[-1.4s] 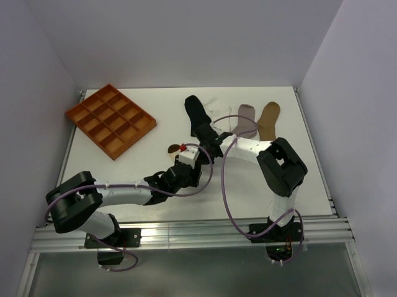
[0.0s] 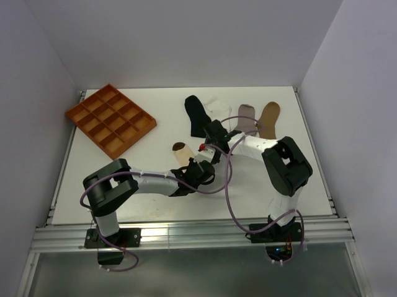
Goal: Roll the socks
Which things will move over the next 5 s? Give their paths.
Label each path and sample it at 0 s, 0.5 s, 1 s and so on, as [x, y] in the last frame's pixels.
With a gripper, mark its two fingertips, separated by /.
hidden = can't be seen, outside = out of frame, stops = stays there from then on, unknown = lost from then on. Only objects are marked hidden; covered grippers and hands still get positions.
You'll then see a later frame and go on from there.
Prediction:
cream sock with brown toe: [192, 161] [198, 161] [205, 161] [207, 161] [205, 163] [194, 166] [198, 163] [199, 163] [201, 164] [204, 165] [205, 166]
robot's left gripper: [198, 169]/[198, 169] [204, 169]/[204, 169] [211, 168]/[211, 168] [212, 168]/[212, 168] [204, 172]/[204, 172] [195, 172]/[195, 172] [197, 169]/[197, 169] [198, 169]/[198, 169] [203, 170]/[203, 170] [205, 171]/[205, 171] [206, 172]/[206, 172]
robot's right gripper: [200, 161]/[204, 163] [208, 156]/[217, 161] [214, 162]/[222, 167] [213, 162]/[221, 167] [212, 158]/[220, 164] [205, 163]/[213, 167] [202, 149]/[207, 150] [198, 156]/[202, 156] [196, 157]/[196, 157] [195, 155]/[202, 156] [219, 154]/[229, 159]

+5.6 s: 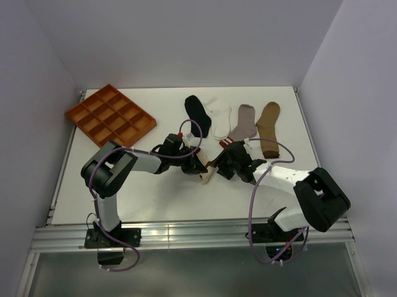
cream sock with brown toe: [205, 166] [205, 166] [204, 166] [200, 166] [197, 165] [193, 164] [191, 163] [191, 163] [191, 163] [194, 160] [199, 159]
robot's left gripper: [206, 172]/[206, 172] [207, 172]/[207, 172] [207, 172]/[207, 172] [190, 168]/[198, 168] [194, 170]/[204, 176] [198, 170]/[207, 177] [200, 170]/[209, 178] [197, 169]/[206, 177] [194, 170]/[203, 177] [198, 171]/[198, 171] [200, 168]/[201, 168]
robot's right gripper: [211, 163]/[218, 170] [209, 165]/[216, 172] [211, 167]/[212, 169] [206, 165]/[206, 166] [203, 165]/[204, 166] [203, 165]/[204, 166] [201, 165]/[202, 167] [201, 165]/[202, 167] [201, 165]/[203, 166] [203, 164]/[204, 165] [206, 155]/[215, 162]

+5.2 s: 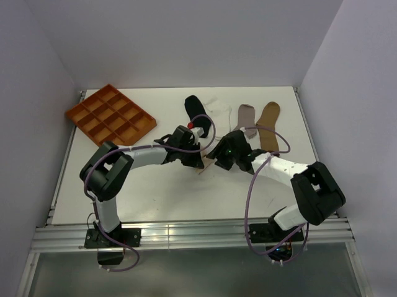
cream sock with brown toe: [202, 159] [202, 158] [202, 159] [196, 161] [193, 161] [191, 161] [191, 161] [191, 161] [190, 159] [195, 158] [197, 160]
robot's left gripper: [202, 167]/[202, 167] [203, 167]/[203, 167] [203, 167]/[203, 167] [198, 168]/[200, 167] [185, 166]/[195, 166] [187, 161]/[199, 165] [193, 163]/[204, 167] [193, 163]/[202, 166] [195, 164]/[195, 164] stops
robot's right gripper: [208, 156]/[216, 162] [206, 158]/[213, 165] [205, 158]/[211, 165] [201, 160]/[201, 160] [197, 160]/[199, 161] [197, 161]/[199, 162] [197, 161]/[199, 162] [197, 161]/[199, 162] [194, 159]/[199, 162] [199, 159]/[209, 165] [199, 156]/[208, 162]

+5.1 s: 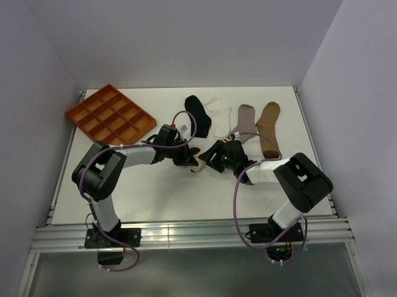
robot's left gripper: [197, 165]/[197, 165] [198, 166]/[198, 165] [190, 166]/[195, 165] [186, 162]/[196, 164] [192, 164]/[202, 169] [191, 162]/[200, 167] [196, 164]/[196, 164] [197, 161]/[197, 161] [201, 164]/[201, 164] stops

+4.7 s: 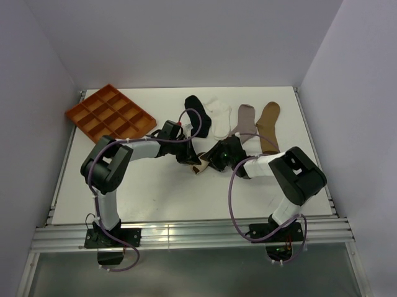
cream sock with brown toe: [200, 163] hidden hidden hidden hidden hidden [196, 165] [194, 166] [192, 169] [192, 170] hidden
robot's left gripper: [200, 164]/[200, 164] [197, 165]/[200, 164] [192, 161]/[203, 164] [194, 164]/[206, 170] [197, 167]/[201, 169] [196, 166]/[198, 167] [196, 166]/[198, 167] [195, 167]/[197, 167] [192, 169]/[196, 169] [183, 160]/[199, 164] [186, 165]/[199, 173]
robot's right gripper: [201, 157]/[206, 163] [204, 160]/[205, 161] [203, 161]/[205, 162] [202, 162]/[205, 163] [201, 162]/[204, 164] [199, 158]/[207, 164] [201, 157]/[209, 164] [196, 157]/[202, 163] [195, 159]/[199, 163] stops

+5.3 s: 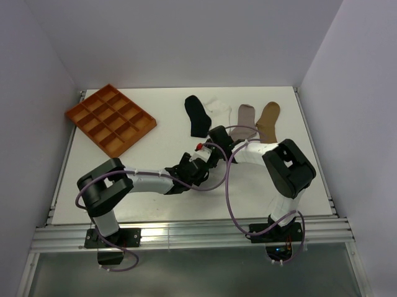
cream sock with brown toe: hidden hidden hidden hidden hidden hidden hidden hidden hidden [88, 123] [84, 114]
robot's left gripper: [186, 167]/[198, 173] [185, 163]/[199, 170] [189, 163]/[201, 170] [189, 165]/[198, 170] [188, 165]/[197, 169] [191, 167]/[193, 168] [179, 163]/[182, 164] [145, 135]/[149, 135] [97, 116]/[101, 115] [83, 116]/[87, 115] [82, 115]/[85, 114]
robot's right gripper: [194, 162]/[199, 165] [194, 162]/[198, 166] [193, 162]/[197, 166] [193, 163]/[197, 166] [193, 162]/[197, 166] [193, 161]/[200, 167] [221, 145]/[233, 155] [235, 147]/[247, 155] [227, 152]/[241, 159] [219, 157]/[230, 163] [218, 158]/[230, 163]

